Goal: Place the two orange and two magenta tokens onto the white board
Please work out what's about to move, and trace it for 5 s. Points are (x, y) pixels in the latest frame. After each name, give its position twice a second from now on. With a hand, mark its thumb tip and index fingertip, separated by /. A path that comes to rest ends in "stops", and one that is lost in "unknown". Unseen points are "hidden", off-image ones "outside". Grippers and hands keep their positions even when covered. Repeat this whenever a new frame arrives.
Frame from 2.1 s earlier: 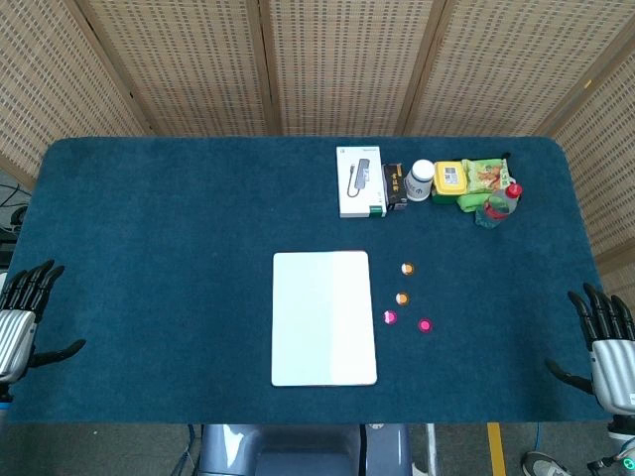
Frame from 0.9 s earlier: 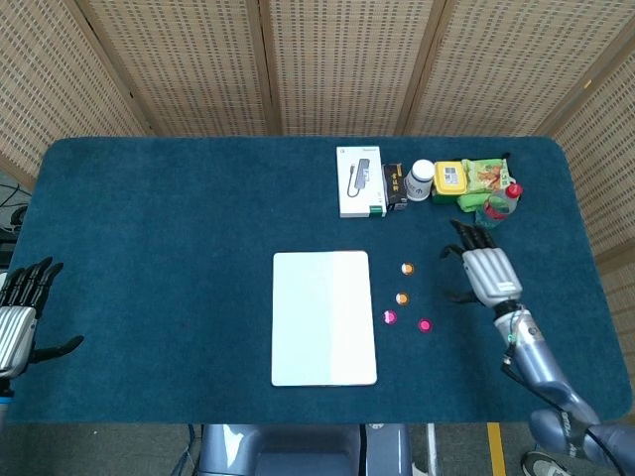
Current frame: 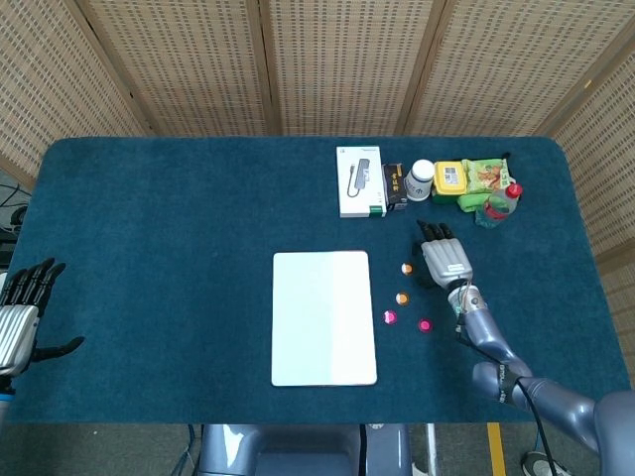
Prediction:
orange token: (407, 269) (407, 269) (407, 269) (406, 269) (403, 270) (400, 268) (343, 272) (330, 278) stops
right robot hand: (416, 277)/(413, 257) (410, 278)/(406, 259) (410, 277)/(409, 261) (409, 277)/(408, 262) (407, 277)/(407, 263) (404, 275)/(404, 261) (347, 279)/(346, 265) (334, 288)/(324, 231) (387, 287)/(384, 254) (409, 304)/(403, 276) (404, 307)/(399, 285)

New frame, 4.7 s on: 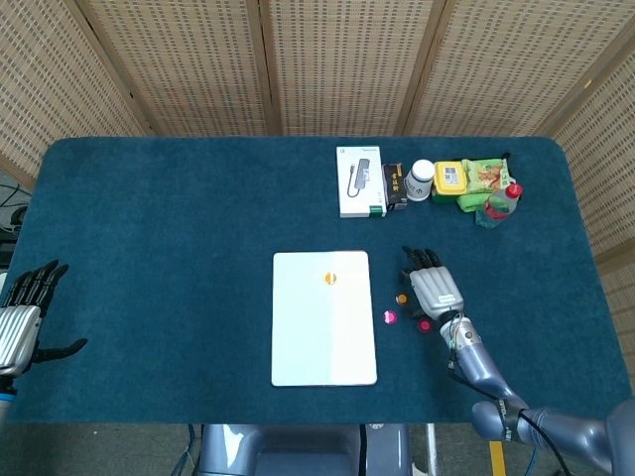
orange token: (402, 298) (402, 298) (402, 298) (401, 298) (388, 294) (362, 285) (353, 279) stops
right robot hand: (407, 306)/(400, 282) (402, 307)/(399, 287) (402, 307)/(399, 289) (401, 306)/(399, 291) (388, 301)/(386, 287) (361, 294)/(360, 278) (352, 288)/(349, 265) (367, 292)/(362, 262) (386, 307)/(383, 279) (393, 324)/(392, 303) (390, 326)/(388, 309)

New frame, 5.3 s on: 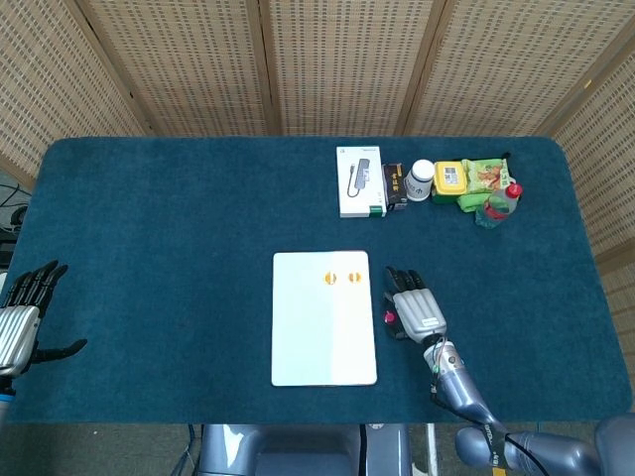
magenta token: (390, 317) (390, 317) (390, 318) (380, 310) (352, 297) (327, 298) stops
right robot hand: (389, 325)/(388, 309) (389, 325)/(388, 310) (389, 326)/(388, 311) (380, 318)/(378, 303) (352, 306)/(350, 289) (327, 307)/(323, 284) (339, 306)/(329, 266) (405, 317)/(400, 288) (432, 334)/(430, 310) (428, 336)/(427, 315) (425, 335)/(423, 317)

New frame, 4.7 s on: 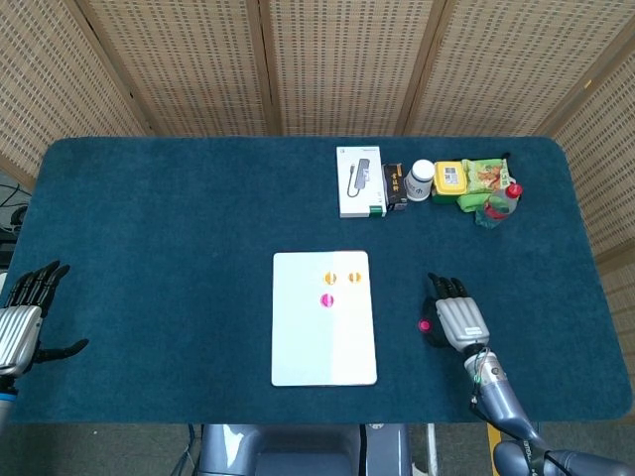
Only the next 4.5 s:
magenta token: (425, 325) (425, 325) (425, 328) (416, 321) (387, 311) (364, 302) (361, 301) (358, 300) stops
right robot hand: (427, 335)/(425, 315) (425, 334)/(423, 317) (425, 336)/(424, 320) (417, 329)/(416, 313) (386, 319)/(385, 303) (361, 311)/(361, 294) (358, 310)/(357, 293) (355, 309)/(354, 293) (354, 310)/(350, 286) (375, 304)/(368, 269)

